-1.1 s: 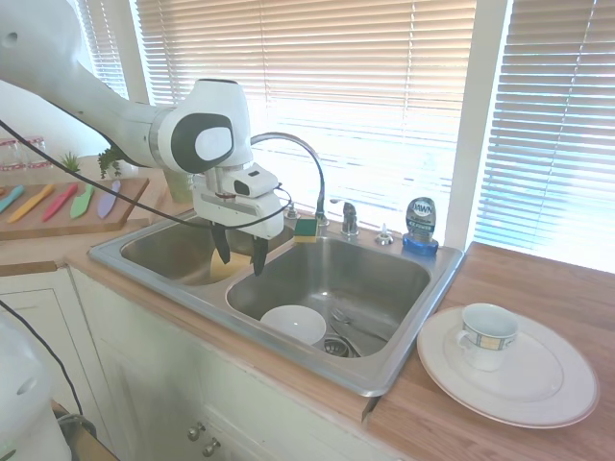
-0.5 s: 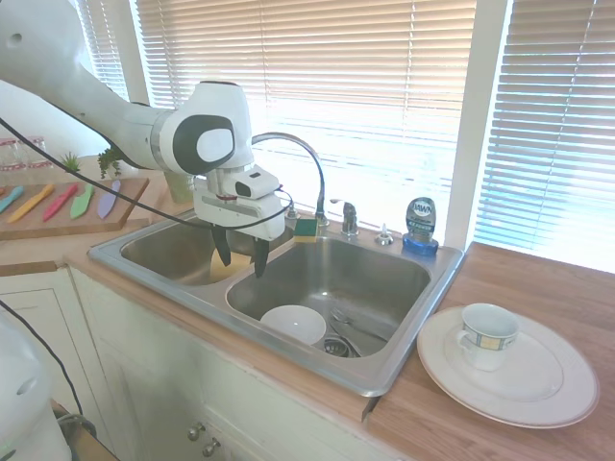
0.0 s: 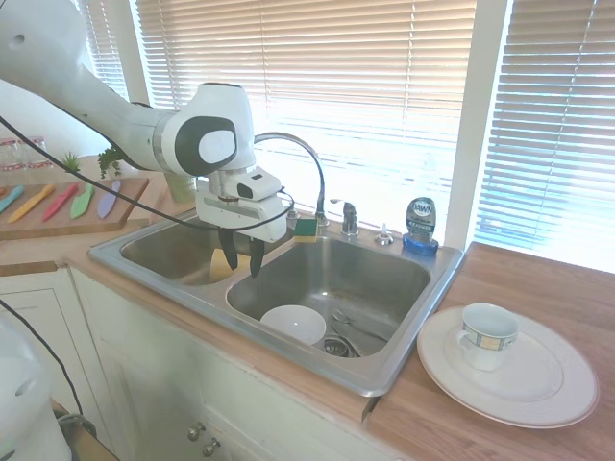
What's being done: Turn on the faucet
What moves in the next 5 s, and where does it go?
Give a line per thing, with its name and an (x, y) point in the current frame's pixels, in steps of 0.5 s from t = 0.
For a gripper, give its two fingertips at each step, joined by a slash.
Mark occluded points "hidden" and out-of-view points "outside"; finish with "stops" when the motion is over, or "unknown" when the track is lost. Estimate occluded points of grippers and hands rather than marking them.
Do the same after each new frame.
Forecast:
gripper: (259, 276)/(236, 267) (254, 274)/(243, 270) (277, 255)/(277, 255) (310, 233)/(310, 233) (329, 218)/(329, 218) (331, 215)/(331, 215) (341, 202)/(341, 202) (338, 181)/(338, 181) (337, 182)/(337, 182) (318, 224)/(318, 224) (288, 243)/(288, 243)

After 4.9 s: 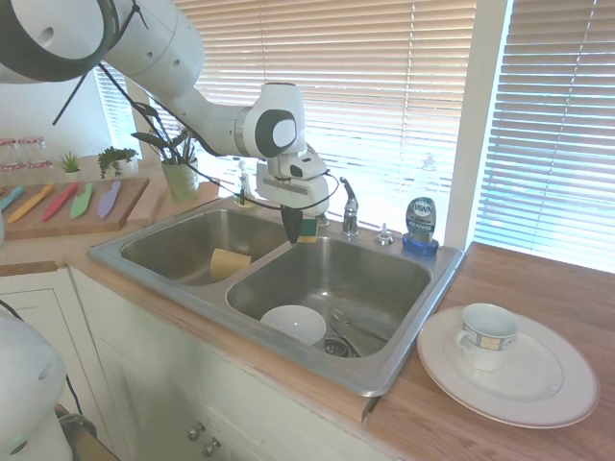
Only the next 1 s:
gripper: (295, 240)/(295, 240) (255, 259)/(255, 259) (238, 275)/(238, 275)

